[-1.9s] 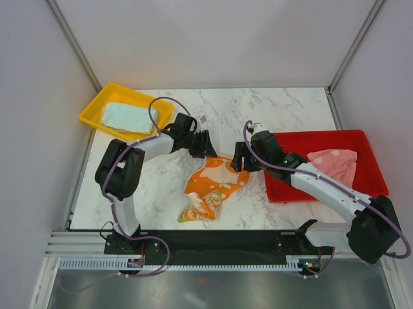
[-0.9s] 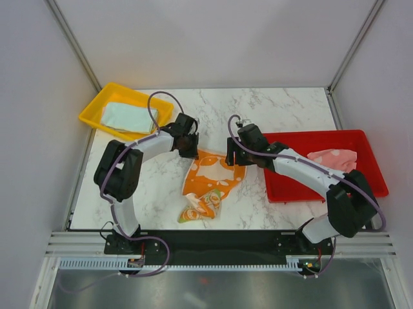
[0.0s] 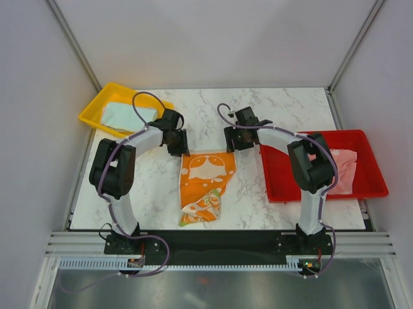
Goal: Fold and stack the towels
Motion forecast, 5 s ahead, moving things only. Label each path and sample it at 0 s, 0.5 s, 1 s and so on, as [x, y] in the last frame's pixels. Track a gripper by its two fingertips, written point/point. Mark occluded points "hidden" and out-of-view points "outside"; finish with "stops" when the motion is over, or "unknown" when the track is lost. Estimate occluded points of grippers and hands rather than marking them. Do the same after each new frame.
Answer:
orange fox-print towel: [205, 183] [205, 183] [205, 183] [209, 172] [213, 161] [218, 161] [224, 170] [214, 157] [210, 135] [209, 144] [208, 153]
robot's left gripper: [184, 156]/[189, 155] [185, 157]/[188, 156] [187, 156]/[188, 156] [198, 145]/[198, 145] [189, 143]/[189, 143] [198, 127]/[198, 127] [185, 134]/[185, 134] [194, 97]/[194, 97] [198, 91]/[198, 91] [193, 109]/[193, 109] [187, 133]/[187, 133]
robot's right gripper: [228, 152]/[239, 149] [226, 152]/[233, 149] [227, 152]/[227, 152] [240, 139]/[240, 139] [251, 138]/[251, 138] [245, 128]/[245, 128] [285, 130]/[285, 130] [247, 86]/[247, 86] [235, 90]/[235, 90] [236, 113]/[236, 113] [236, 142]/[236, 142]

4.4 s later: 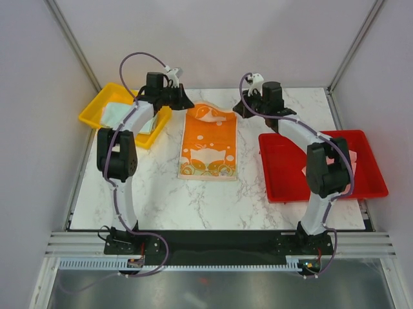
orange fox-print towel: [209, 142] [208, 153] [208, 154] [208, 155] stops
robot's left gripper: [194, 106]/[194, 106] [188, 129]/[188, 129] [187, 142]/[187, 142] [187, 146]/[187, 146] [185, 153]/[185, 153] [187, 160]/[188, 160] [176, 151]/[182, 152] [183, 156]/[188, 155] [188, 136]/[192, 136] [188, 133]/[193, 133] [189, 132]/[193, 132]
robot's right gripper: [235, 109]/[235, 109] [236, 138]/[236, 138] [236, 150]/[236, 150] [237, 150]/[237, 150] [236, 160]/[236, 160] [237, 169]/[237, 169] [236, 172]/[241, 170] [230, 169]/[234, 169] [231, 167]/[235, 166] [231, 134]/[234, 133] [232, 134]/[236, 133]

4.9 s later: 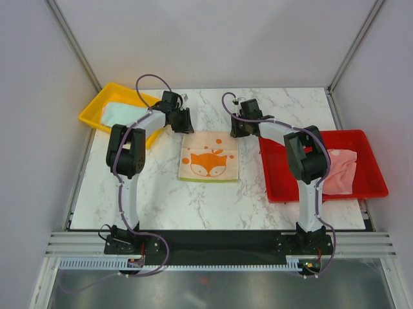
orange fox-print towel: [210, 157] [210, 157] [210, 157] [210, 157] [210, 157] [210, 157] [210, 157] [210, 156] [210, 158] [210, 163] [210, 168]
robot's left gripper: [189, 132]/[193, 132] [188, 134]/[193, 133] [186, 114]/[192, 115] [185, 132]/[191, 134] [185, 132]/[190, 134] [183, 131]/[188, 134] [183, 133]/[187, 135] [187, 130]/[187, 130] [185, 136]/[185, 136] [185, 148]/[185, 148] [184, 163]/[184, 163]
robot's right gripper: [232, 135]/[236, 134] [232, 133]/[238, 131] [233, 126]/[239, 123] [233, 134]/[237, 132] [236, 135]/[239, 133] [234, 134]/[236, 132] [234, 133]/[235, 133] [237, 131]/[237, 131] [239, 139]/[239, 139] [238, 146]/[238, 146] [240, 172]/[240, 172]

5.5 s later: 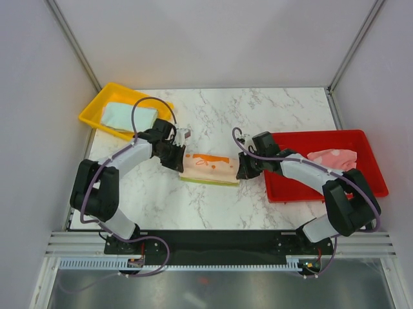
orange fox-print towel: [210, 169] [209, 171] [209, 172] [210, 171] [211, 169] [211, 167] [212, 166] [212, 166] [212, 166] [189, 148] [152, 120]
robot's left gripper: [181, 170]/[183, 171] [182, 158]/[189, 159] [184, 167]/[190, 167] [179, 158]/[189, 157] [183, 168]/[192, 167] [189, 163]/[189, 163] [183, 159]/[183, 159] [177, 164]/[186, 163] [188, 164]/[188, 164] [170, 136]/[170, 136] [133, 106]/[133, 106]
robot's right gripper: [237, 177]/[237, 177] [234, 174]/[238, 173] [231, 183]/[234, 182] [233, 173]/[237, 172] [233, 171]/[237, 170] [232, 159]/[236, 158] [234, 155]/[238, 153] [236, 154]/[241, 152] stops

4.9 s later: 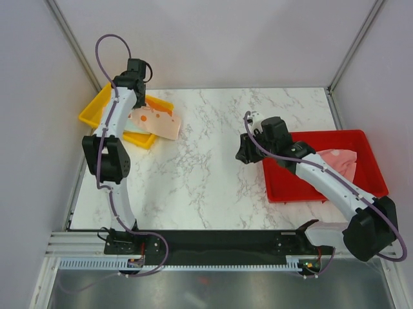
orange fox-print towel: [154, 120] [141, 118] [118, 118] [117, 117] stops
robot's left gripper: [134, 107]/[134, 107] [115, 105]/[115, 105] [93, 113]/[107, 112] [116, 100]/[131, 100] [132, 121]/[144, 123] [133, 121]/[143, 124] [133, 120]/[140, 122] [134, 119]/[138, 121] [132, 118]/[138, 121] [133, 119]/[141, 122] [134, 113]/[143, 116]
robot's right gripper: [236, 156]/[242, 154] [238, 151]/[244, 148] [241, 149]/[248, 146] stops

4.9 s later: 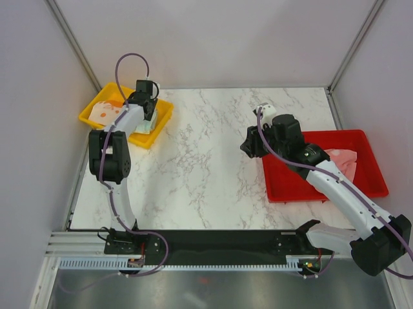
robot's left gripper: [135, 113]/[144, 117] [135, 118]/[141, 120] [133, 118]/[139, 120] [136, 119]/[136, 119] [136, 120]/[136, 120] [134, 118]/[138, 119] [135, 118]/[136, 119] [138, 118]/[138, 118] [141, 111]/[144, 113] [149, 114]/[159, 118] [175, 114]/[192, 115]
robot's right gripper: [241, 147]/[248, 144] [241, 147]/[248, 143] [241, 147]/[248, 144] [241, 148]/[248, 144] [241, 148]/[248, 144] [241, 148]/[248, 145] [241, 148]/[249, 144] [242, 147]/[249, 144] [243, 146]/[250, 143] [247, 139]/[256, 137] [333, 136]/[344, 145]

